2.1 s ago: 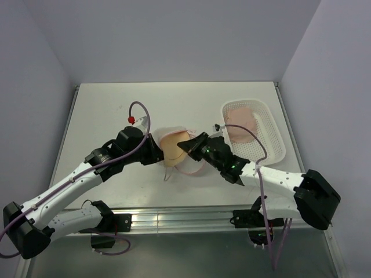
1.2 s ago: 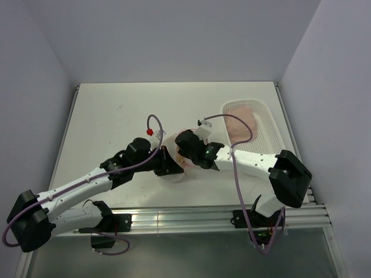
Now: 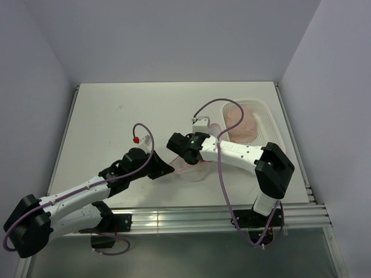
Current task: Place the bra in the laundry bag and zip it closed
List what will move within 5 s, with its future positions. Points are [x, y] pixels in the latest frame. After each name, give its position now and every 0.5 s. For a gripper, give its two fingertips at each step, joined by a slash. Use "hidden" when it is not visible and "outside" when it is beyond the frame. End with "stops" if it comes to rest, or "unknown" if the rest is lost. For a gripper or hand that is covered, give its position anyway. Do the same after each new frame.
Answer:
robot's left gripper: [173, 169]/[173, 169] [177, 170]/[177, 170] [179, 166]/[179, 166] [179, 164]/[179, 164] [179, 164]/[179, 164] [179, 165]/[179, 165] [179, 165]/[179, 165] [180, 164]/[180, 164] [178, 166]/[180, 165] [173, 164]/[179, 162] [170, 164]/[179, 161]
robot's right gripper: [208, 147]/[209, 147] [196, 147]/[208, 146] [194, 137]/[210, 137] [214, 156]/[219, 156] [196, 158]/[196, 158] [202, 141]/[208, 142] [217, 167]/[217, 167] [194, 162]/[194, 162] [186, 142]/[186, 142] stops

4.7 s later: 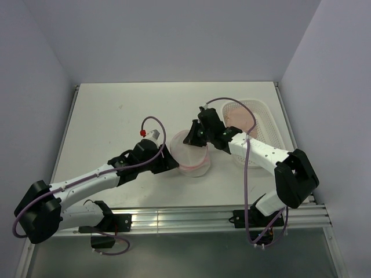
beige bra: [194, 159] [194, 159] [194, 159] [193, 160] [192, 157] [190, 157] [188, 157] [187, 158] [188, 158] [203, 158] [202, 158]
white mesh laundry bag with pink zipper: [191, 153] [191, 153] [191, 153] [190, 153] [190, 151] [188, 151] [186, 151] [186, 152] [185, 152] [201, 150] [201, 150]
robot's left gripper: [169, 167]/[178, 164] [172, 160]/[180, 158] [173, 160]/[181, 158] [176, 159]/[180, 157] [179, 154]/[179, 154] [173, 155]/[173, 155] [176, 152]/[176, 152] [175, 154]/[175, 153] [174, 155]/[174, 155] [162, 140]/[167, 138] [189, 158]/[194, 159]
robot's right gripper: [184, 142]/[184, 142] [185, 142]/[185, 142] [185, 142]/[185, 142] [185, 141]/[185, 141] [190, 136]/[194, 137] [202, 151]/[208, 153] [197, 150]/[204, 152] [197, 151]/[203, 154] [199, 150]/[199, 150] [209, 145]/[209, 145] [205, 144]/[205, 144]

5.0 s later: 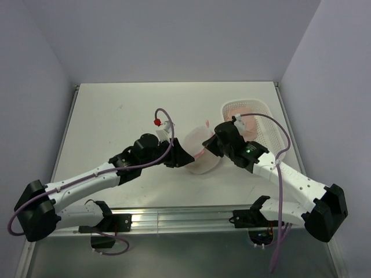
beige bra: [202, 158] [202, 158] [202, 158] [202, 158] [202, 157] [202, 156] [202, 155] [189, 153] [176, 151] stops
white mesh laundry bag with pink zipper: [201, 150] [202, 151] [202, 151] [202, 151] [201, 150] [201, 149] [200, 147] [187, 147] [174, 147] [177, 148] [177, 148]
robot's left gripper: [189, 158]/[194, 159] [200, 158]/[205, 159] [203, 155]/[208, 155] [202, 157]/[205, 156] [202, 156]/[205, 156] [203, 156]/[203, 156] [192, 155]/[192, 155] [169, 151]/[169, 151] [173, 155]/[173, 155] [183, 158]/[183, 158] [185, 157]/[185, 157]
robot's right gripper: [204, 144]/[204, 144] [204, 145]/[204, 145] [204, 146]/[204, 146] [204, 146]/[204, 146] [204, 146]/[204, 146] [204, 146]/[204, 146] [207, 141]/[207, 141] [198, 134]/[198, 134] [184, 123]/[193, 126] [187, 145]/[195, 149] [182, 149]/[189, 153]

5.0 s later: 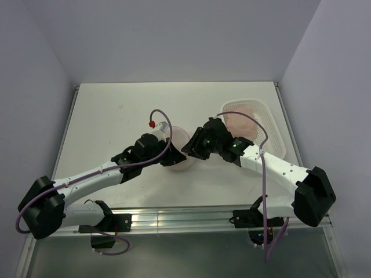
beige bra: [179, 152] [179, 150] [179, 147] [168, 152] [168, 152] [168, 152] [169, 151] [173, 148] [175, 147] stops
white mesh laundry bag with pink zipper: [177, 148] [177, 146] [176, 141] [166, 149] [166, 149] [166, 149] [167, 148] [171, 143] [173, 142] stops
robot's left gripper: [185, 157]/[185, 157] [177, 157]/[177, 157] [158, 151]/[158, 151] [167, 155]/[167, 155] [177, 152]/[177, 152] [177, 153]/[177, 153] [170, 154]/[170, 154] [155, 159]/[155, 159] [172, 156]/[174, 156] [181, 155]/[187, 155] [181, 156]/[187, 155]
robot's right gripper: [182, 150]/[188, 153] [188, 146]/[188, 146] [190, 129]/[190, 129] [184, 113]/[191, 116] [185, 143]/[192, 146] [174, 145]/[180, 149] [176, 147]/[176, 147] [182, 137]/[182, 137] stops

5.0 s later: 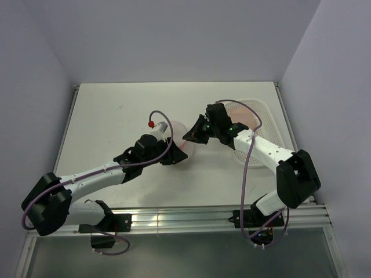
beige bra: [176, 147] [176, 147] [176, 146] [176, 146] [176, 146] [174, 146] [171, 146] [173, 139] [176, 133] stops
white mesh laundry bag with pink zipper: [175, 142] [175, 142] [175, 141] [174, 141] [174, 141] [171, 141] [168, 141] [171, 133] [174, 128] stops
robot's left gripper: [181, 156]/[187, 155] [183, 152]/[188, 152] [182, 151]/[186, 151] [182, 150]/[185, 150] [181, 149]/[181, 149] [172, 155]/[172, 155] [159, 155]/[159, 155] [150, 158]/[150, 158] [148, 151]/[149, 151] [143, 138]/[148, 137] [131, 136]/[142, 135]
robot's right gripper: [184, 138]/[184, 138] [184, 138]/[184, 138] [183, 138]/[183, 138] [182, 137]/[182, 137] [181, 138]/[181, 138] [181, 133]/[181, 133] [180, 129]/[180, 129] [183, 120]/[183, 120] [180, 114]/[185, 116] [187, 109]/[203, 115] [219, 125]/[235, 130]

